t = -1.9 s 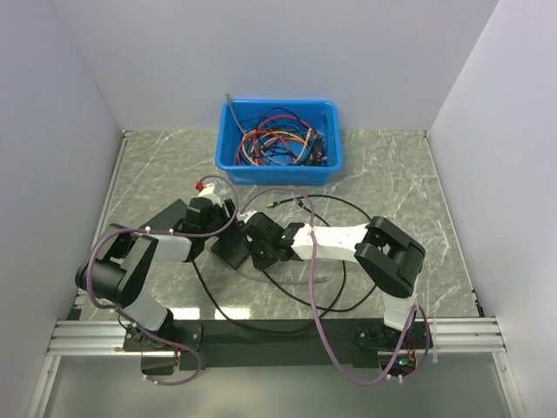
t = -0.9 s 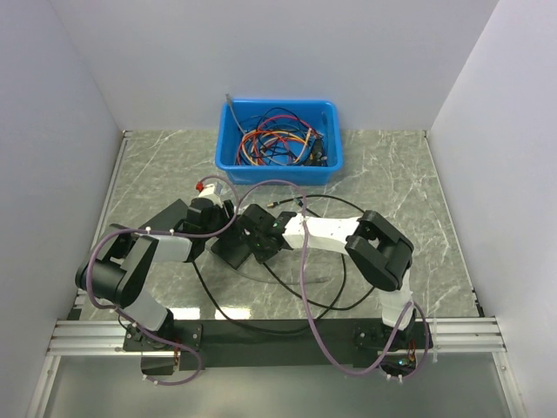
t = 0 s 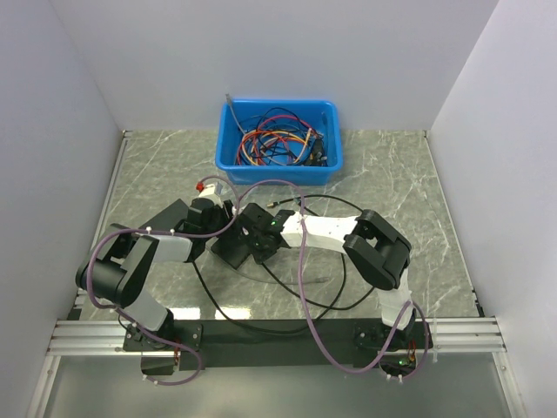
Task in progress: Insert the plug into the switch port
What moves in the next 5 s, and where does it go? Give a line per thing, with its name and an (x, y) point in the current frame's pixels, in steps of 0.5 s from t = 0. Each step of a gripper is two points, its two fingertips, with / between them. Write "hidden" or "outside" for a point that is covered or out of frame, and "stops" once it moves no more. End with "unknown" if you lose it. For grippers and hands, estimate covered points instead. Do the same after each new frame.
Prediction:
black network switch: (242, 241) (244, 240) (242, 239) (242, 238) (241, 235) (243, 233) (244, 230) (240, 231) (249, 236) stops
robot's left gripper: (233, 223)/(245, 221) (233, 223)/(245, 221) (234, 222)/(246, 220) (235, 221)/(247, 219) (235, 217)/(246, 216) (234, 215)/(246, 214) (235, 213)/(246, 211) (236, 212)/(247, 211) (245, 218)/(256, 217) (241, 220)/(254, 219) (225, 225)/(240, 221)
robot's right gripper: (258, 261)/(260, 260) (259, 257)/(261, 256) (257, 258)/(259, 257) (257, 257)/(259, 256) (256, 254)/(258, 253) (256, 250)/(258, 249) (255, 248)/(257, 247) (242, 250)/(258, 239) (251, 239)/(267, 229) (265, 251)/(276, 244) (267, 257)/(274, 252)

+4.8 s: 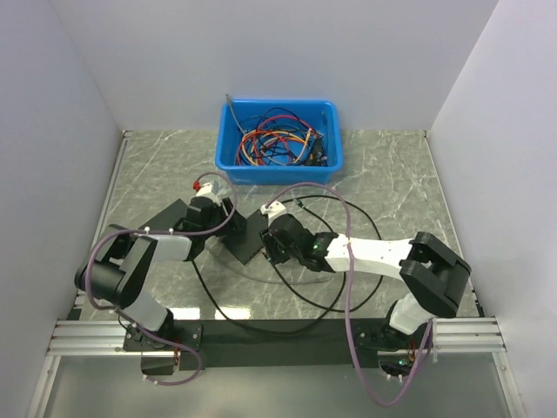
robot's left gripper: (230, 222)/(244, 219) (224, 225)/(239, 222) (224, 227)/(238, 223) (221, 224)/(235, 220) (237, 223)/(247, 224) (253, 230)/(259, 236) (259, 233)/(262, 236) (262, 230)/(262, 230) stops
robot's right gripper: (267, 253)/(276, 247) (266, 259)/(272, 255) (265, 258)/(270, 254) (271, 254)/(271, 254) (269, 239)/(269, 239) (264, 241)/(264, 241) (262, 242)/(262, 242) (259, 243)/(270, 236) (263, 241)/(269, 237) (257, 244)/(263, 239) (259, 241)/(262, 239)

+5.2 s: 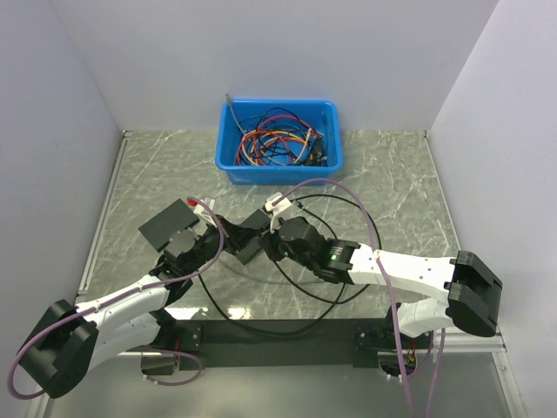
robot's left gripper: (259, 229)/(259, 229) (259, 229)/(259, 229) (259, 229)/(259, 229) (259, 229)/(259, 229) (259, 229)/(259, 229) (259, 228)/(259, 228) (265, 229)/(265, 229) (251, 227)/(263, 225) (218, 213)/(233, 205) (228, 216)/(242, 210) (236, 214)/(249, 209)
robot's right gripper: (259, 241)/(262, 239) (259, 241)/(262, 239) (258, 242)/(261, 239) (257, 243)/(261, 240) (258, 242)/(261, 240) (259, 242)/(261, 240) (267, 243)/(269, 242) (272, 244)/(275, 243) (272, 258)/(275, 257) (270, 255)/(272, 254) (271, 254)/(273, 253)

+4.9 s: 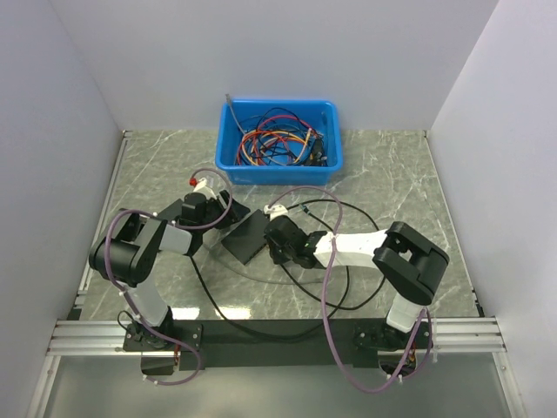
robot's left gripper: (236, 214)/(249, 209) (239, 217)/(251, 213) (240, 217)/(252, 213) (240, 217)/(252, 214) (241, 217)/(252, 214) (242, 216)/(254, 214) (245, 214)/(256, 213) (249, 213)/(259, 214) (252, 213)/(261, 214) stops
robot's right gripper: (272, 254)/(274, 253) (270, 254)/(273, 253) (269, 253)/(271, 252) (268, 253)/(270, 252) (265, 252)/(267, 251) (266, 249)/(269, 248) (267, 248)/(269, 247) (266, 250)/(268, 249) (266, 250)/(268, 249) (265, 249)/(267, 248) (266, 244)/(268, 243)

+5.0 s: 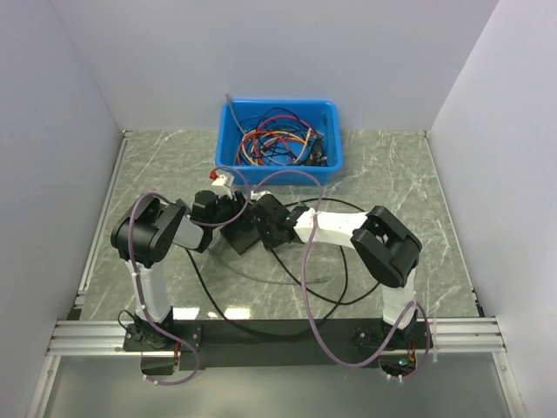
robot's left gripper: (251, 209)/(261, 210) (250, 206)/(258, 207) (249, 204)/(257, 204) (248, 202)/(256, 202) (246, 201)/(254, 201) (245, 199)/(252, 199) (244, 199)/(252, 199) (245, 200)/(252, 199) (256, 209)/(262, 209) (254, 212)/(262, 211) (233, 211)/(245, 208)
robot's right gripper: (266, 243)/(268, 242) (264, 240)/(266, 239) (263, 237)/(265, 236) (262, 236)/(264, 235) (262, 233)/(263, 232) (260, 232)/(262, 231) (256, 229)/(266, 225) (255, 230)/(271, 224) (241, 204)/(259, 198) (264, 216)/(283, 210) (289, 230)/(307, 224)

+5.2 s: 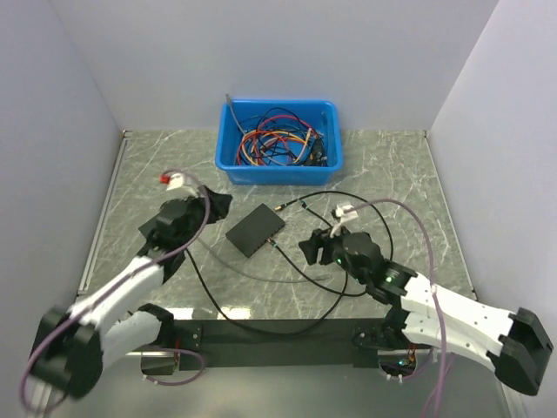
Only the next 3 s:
robot's left gripper: (216, 199)/(230, 196) (182, 220)/(197, 213) (159, 228)/(174, 218) (147, 229)/(162, 218) (134, 220)/(148, 210) (150, 203)/(166, 196) (154, 204)/(182, 197)
robot's right gripper: (299, 243)/(317, 236) (300, 249)/(315, 241) (294, 263)/(306, 252) (288, 270)/(302, 261) (281, 273)/(295, 263) (273, 276)/(288, 264) (272, 276)/(286, 264)

